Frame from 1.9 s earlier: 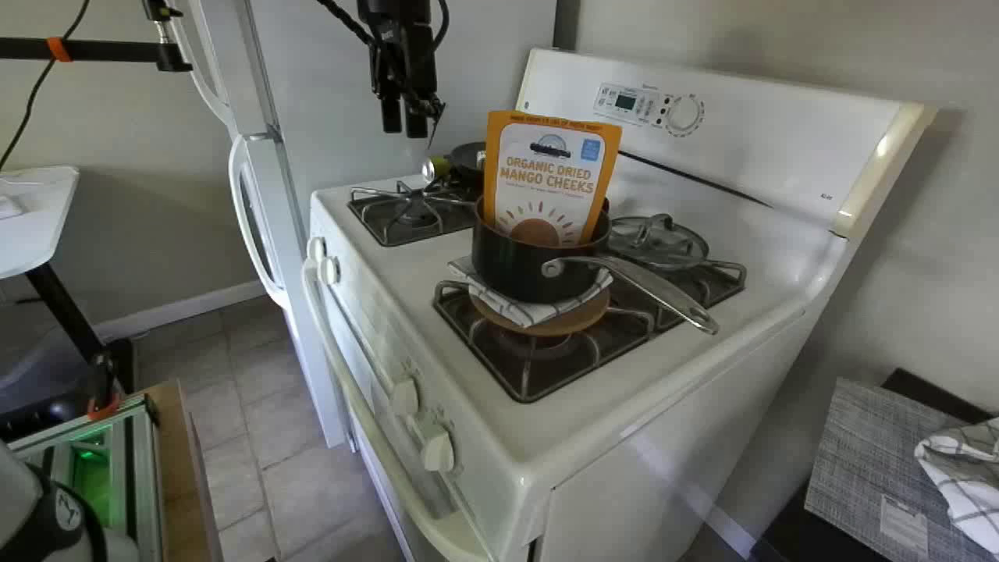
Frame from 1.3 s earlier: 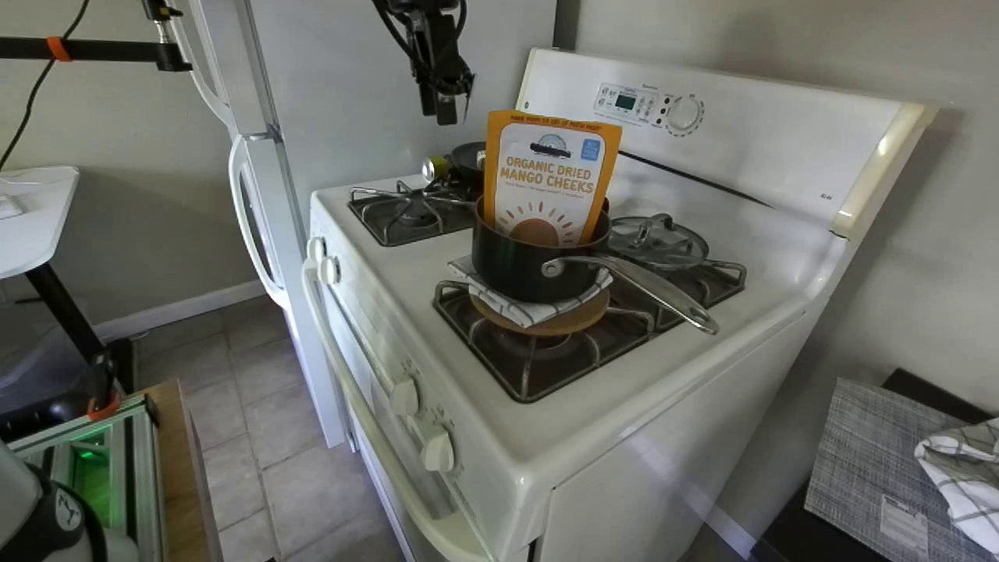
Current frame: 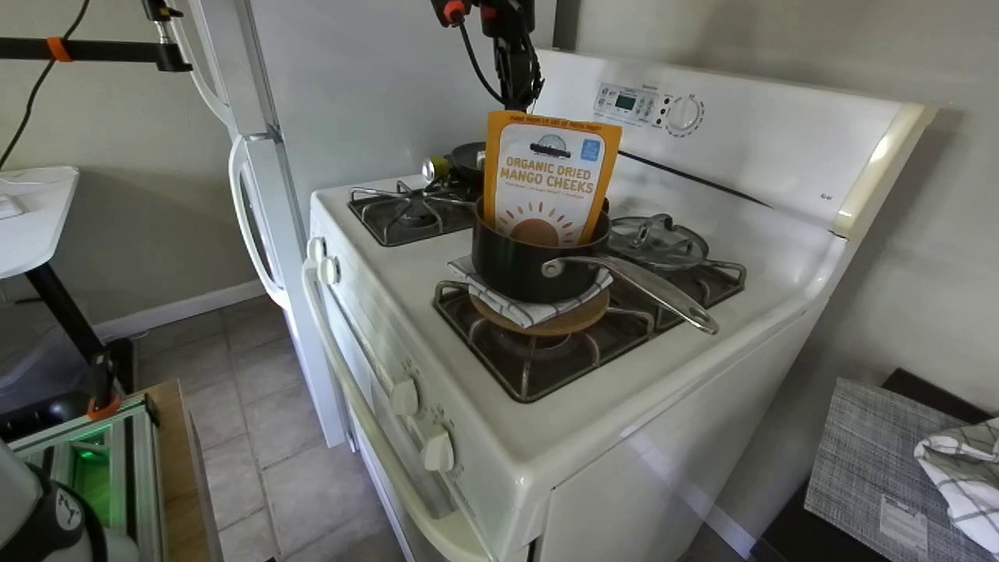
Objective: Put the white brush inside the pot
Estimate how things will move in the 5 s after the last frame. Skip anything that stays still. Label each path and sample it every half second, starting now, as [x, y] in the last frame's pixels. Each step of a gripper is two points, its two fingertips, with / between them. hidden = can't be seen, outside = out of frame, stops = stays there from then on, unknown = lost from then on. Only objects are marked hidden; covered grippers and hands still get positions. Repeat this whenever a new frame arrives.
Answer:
white and green scrub brush: [507, 161] [507, 161] [507, 161] [507, 161] [507, 161] [507, 161] [507, 161] [507, 161] [501, 161] [494, 141] [496, 98]
gripper: [521, 123]/[510, 105] [508, 143]/[497, 125] [519, 164]/[508, 149] [517, 162]/[506, 149] [513, 170]/[504, 159] [514, 176]/[507, 167] [514, 176]/[506, 167] [508, 176]/[500, 168] [502, 182]/[498, 178] [497, 156]/[494, 154] [501, 105]/[498, 104]

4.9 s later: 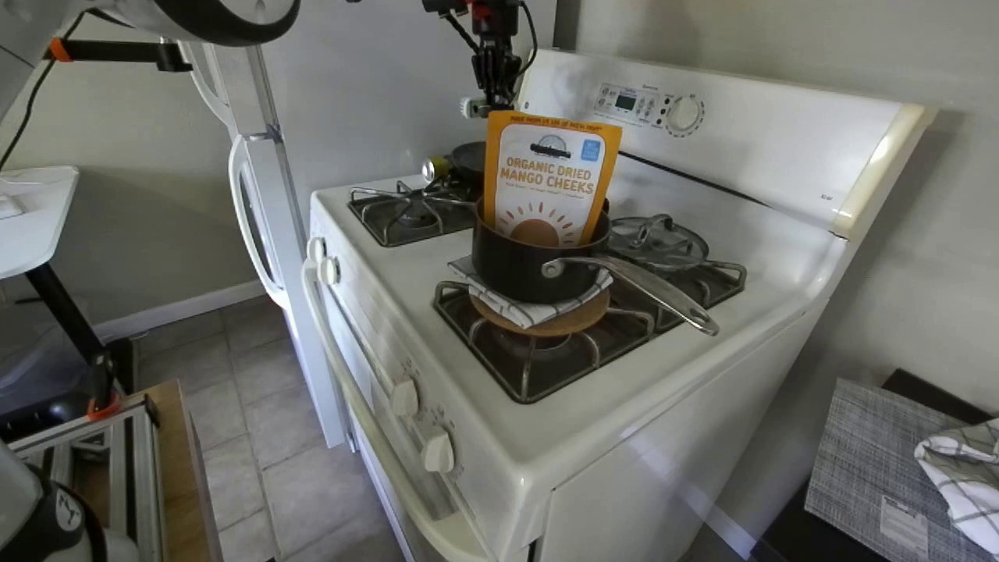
white and green scrub brush: [493, 108] [505, 73] [474, 62] [462, 61] [432, 64] [435, 61] [438, 59] [445, 60] [515, 120] [568, 174] [551, 199]
gripper: [499, 118]/[495, 117] [506, 79]/[505, 80] [468, 67]/[471, 68] [450, 65]/[454, 67] [418, 60]/[422, 63] outside/[308, 10] [353, 22]/[365, 35] [395, 37]/[405, 48] [490, 100]/[494, 110] [557, 180]/[557, 183] [531, 206]/[531, 208]

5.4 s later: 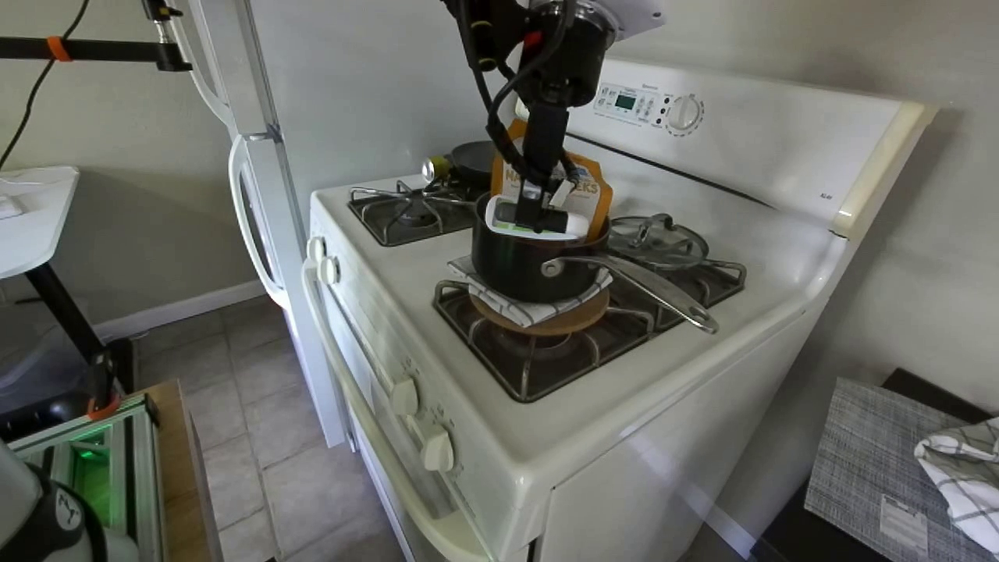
white and green scrub brush: [537, 219] [527, 151] [507, 42] [547, 64] [547, 91] [544, 118] [539, 135] [530, 151] [515, 165] [509, 158] hidden
gripper: [529, 227]/[529, 229] [536, 182]/[536, 185] [495, 27]/[496, 38] [559, 44]/[555, 52] [559, 82]/[553, 90] [562, 90]/[555, 99] [567, 112]/[559, 120] [555, 142]/[547, 149] [536, 148]/[529, 155] [538, 133]/[531, 141] [555, 144]/[541, 161]

